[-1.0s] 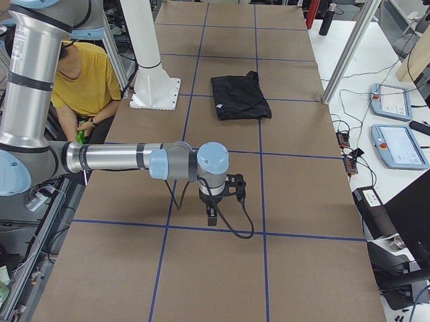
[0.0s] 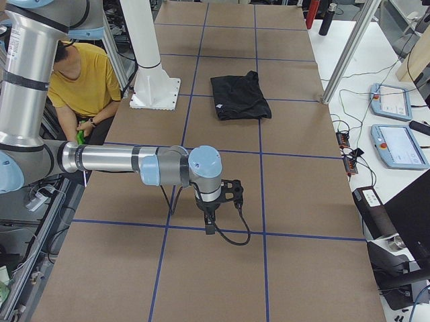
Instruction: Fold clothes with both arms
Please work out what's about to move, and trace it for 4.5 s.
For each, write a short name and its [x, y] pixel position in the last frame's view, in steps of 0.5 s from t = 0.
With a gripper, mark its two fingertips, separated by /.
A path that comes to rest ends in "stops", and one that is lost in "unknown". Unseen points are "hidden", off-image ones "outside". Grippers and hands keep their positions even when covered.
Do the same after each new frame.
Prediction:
robot's right gripper: [210, 207]/[211, 231] [211, 207]/[212, 230] [211, 206]/[212, 230] [211, 206]/[212, 229] [211, 206]/[212, 229] [211, 205]/[212, 228] [214, 202]/[214, 225] stops

